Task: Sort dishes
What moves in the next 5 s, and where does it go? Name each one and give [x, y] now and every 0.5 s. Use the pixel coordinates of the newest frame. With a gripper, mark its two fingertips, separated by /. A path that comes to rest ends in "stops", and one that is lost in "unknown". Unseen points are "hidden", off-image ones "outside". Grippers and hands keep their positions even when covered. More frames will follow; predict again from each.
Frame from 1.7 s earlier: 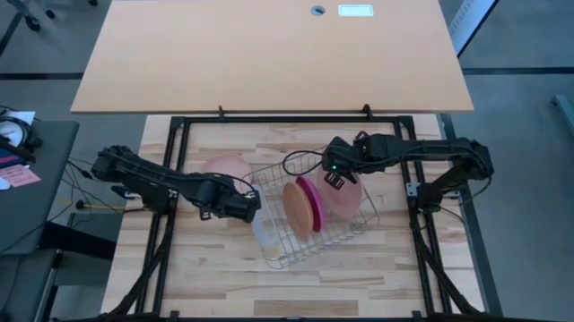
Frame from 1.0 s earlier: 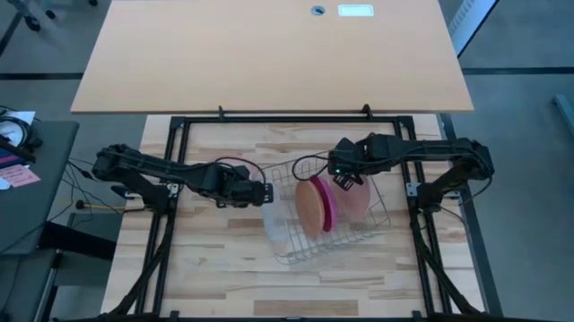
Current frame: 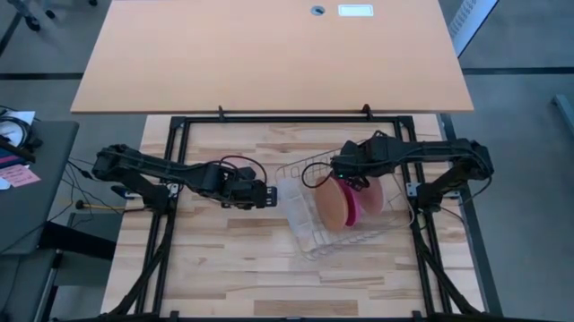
pale pink plate: [365, 190] [363, 192] [362, 194] [360, 194] [359, 195] [357, 195] stops
robot's left gripper: [261, 202]/[267, 202] [264, 202]/[269, 202] [264, 203]/[270, 204] [263, 204]/[269, 205] [263, 204]/[269, 205] [263, 205]/[269, 206] [263, 205]/[269, 206] [263, 208]/[268, 209] [251, 192]/[257, 193] [243, 191]/[249, 192] [230, 192]/[236, 194]
robot's right gripper: [363, 159]/[363, 157] [363, 161]/[364, 160] [362, 168]/[363, 167] [358, 169]/[360, 167] [356, 173]/[359, 171] [355, 174]/[359, 170] [354, 175]/[363, 167] [348, 172]/[360, 161] [372, 149]/[384, 143] [380, 163]/[392, 158] [378, 169]/[390, 165]

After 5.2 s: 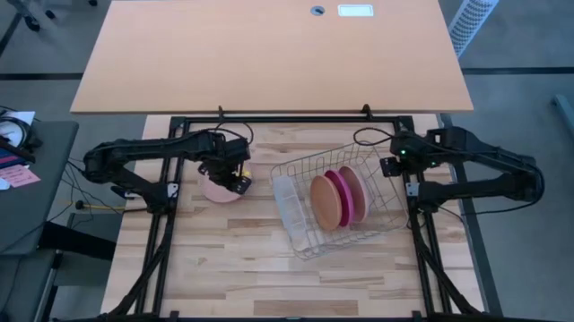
wire dish rack: [337, 199] [337, 199] [335, 200] [322, 204] [317, 206] stops
orange plate: [326, 203] [326, 203] [324, 204] [309, 207] stops
magenta plate: [338, 199] [338, 199] [336, 199] [323, 205] [318, 207] stops
pale pink plate: [353, 194] [353, 194] [352, 195] [339, 202] stops
pale pink plate: [227, 177] [227, 177] [227, 177] [227, 177] [227, 177] [228, 176] [228, 175] [229, 174] [230, 173] [238, 159] [258, 126]
robot's left gripper: [228, 188]/[236, 192] [230, 183]/[236, 189] [229, 183]/[236, 189] [231, 188]/[236, 196] [234, 189]/[237, 198] [233, 194]/[235, 203] [232, 198]/[233, 200] [232, 195]/[232, 195] [231, 190]/[231, 190] [230, 172]/[230, 172] [255, 145]/[255, 145]
robot's right gripper: [386, 170]/[400, 168] [383, 183]/[397, 181] [382, 192]/[391, 191] [372, 203]/[379, 204] [377, 210]/[385, 211] [377, 210]/[386, 211] [372, 211]/[384, 210] [366, 211]/[376, 211] [363, 202]/[372, 203] [346, 169]/[350, 175] [347, 134]/[345, 144]

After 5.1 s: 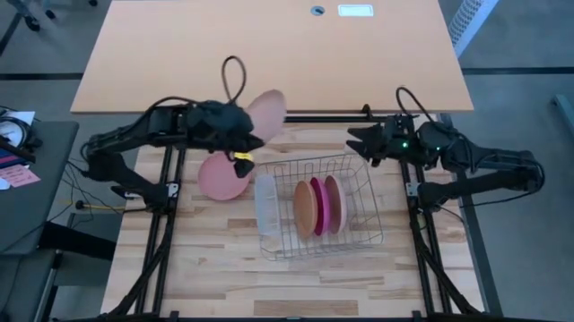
pale pink plate: [262, 120] [300, 121] [315, 138] [317, 142] [313, 140] [312, 144] [320, 152] [331, 153] [343, 161] [358, 166] [375, 167]
robot's left gripper: [263, 143]/[263, 143] [298, 150]/[298, 150] [307, 165]/[307, 165] [309, 170]/[309, 170] [309, 170]/[309, 170] [304, 169]/[304, 173] [287, 159]/[288, 164] [284, 152]/[285, 157] stops
robot's right gripper: [349, 128]/[346, 140] [341, 118]/[340, 131] [327, 130]/[332, 140] [328, 135]/[333, 142] [330, 138]/[332, 142] [330, 142]/[333, 145] [338, 146]/[341, 149] [354, 146]/[356, 148] [361, 153]/[364, 154] [379, 162]/[382, 163] [398, 158]/[401, 159]

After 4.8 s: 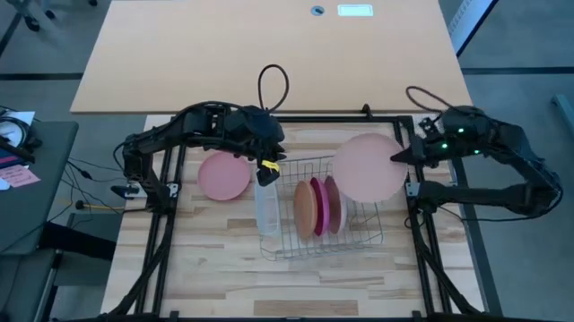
pale pink plate: [370, 167] [382, 166] [373, 166] [378, 160] [378, 169] [376, 181] [373, 183] [368, 183] [365, 181] stops
robot's left gripper: [284, 152]/[285, 157] [284, 149]/[286, 155] [284, 148]/[286, 153] [284, 151]/[286, 156] [284, 149]/[286, 154] [284, 148]/[286, 153] [284, 146]/[286, 150] [283, 141]/[285, 146] [283, 138]/[285, 143] [282, 134]/[284, 139] [307, 144]/[309, 149]
robot's right gripper: [389, 158]/[391, 159] [400, 154]/[403, 154] [391, 153]/[394, 152] [397, 146]/[400, 146] [400, 164]/[403, 164] [393, 168]/[396, 167] [382, 175]/[386, 173] [381, 176]/[385, 175] [381, 166]/[384, 165] stops

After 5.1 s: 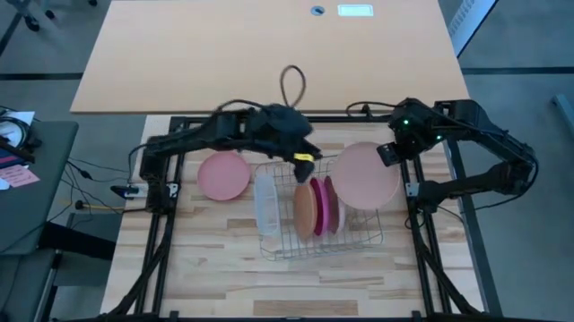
pale pink plate: [366, 176] [367, 176] [364, 172] [360, 167] [360, 163] [373, 146] [370, 120] [370, 125] [370, 142] [371, 145] [380, 141]
robot's left gripper: [317, 149]/[319, 153] [335, 167]/[338, 171] [330, 162]/[339, 167] [330, 151]/[336, 156] [335, 149]/[335, 149] [347, 135]/[347, 135] [344, 112]/[344, 112] [343, 119]/[344, 119] [344, 136]/[349, 135] [323, 120]/[328, 120] [288, 91]/[293, 91]
robot's right gripper: [382, 161]/[385, 160] [383, 160]/[385, 159] [382, 157]/[384, 156] [377, 151]/[378, 150] [377, 150]/[379, 149] [386, 141]/[388, 139] [385, 130]/[388, 130] [384, 136]/[386, 136] [387, 141]/[389, 141] [389, 144]/[391, 144] [394, 139]/[394, 140]

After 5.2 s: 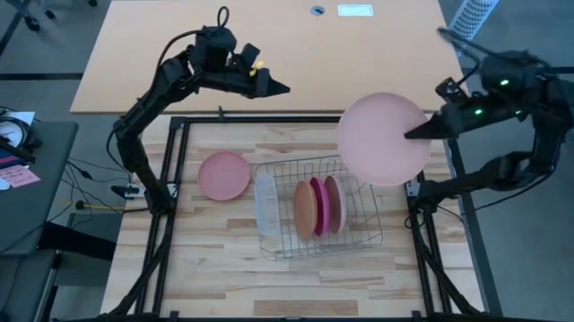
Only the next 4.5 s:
wire dish rack: [317, 206] [317, 206] [317, 206] [315, 205] [311, 205] [301, 205] stops
orange plate: [306, 209] [306, 209] [306, 209] [303, 209] [300, 209] [290, 208] stops
magenta plate: [318, 207] [318, 207] [318, 207] [316, 206] [312, 206] [303, 205] stops
pale pink plate: [335, 205] [335, 205] [335, 205] [333, 204] [329, 204] [320, 203] stops
pale pink plate: [384, 140] [367, 153] [379, 145] [380, 140] [380, 137] [374, 137] [362, 159] [355, 172] [352, 175] [349, 178]
robot's left gripper: [285, 90]/[290, 90] [280, 103]/[285, 104] [251, 161]/[262, 164] [247, 196]/[261, 201] [246, 197]/[258, 200] [227, 193]/[239, 196] [226, 180]/[237, 183] [231, 180]/[242, 184] [232, 185]/[243, 190] [221, 182]/[232, 187]
robot's right gripper: [403, 136]/[403, 136] [382, 144]/[383, 144] [398, 140]/[399, 140] [403, 137]/[403, 137] [398, 133]/[399, 133] [396, 133]/[397, 133] [378, 151]/[380, 151] [377, 160]/[379, 160] [368, 157]/[370, 157] [366, 174]/[369, 173]

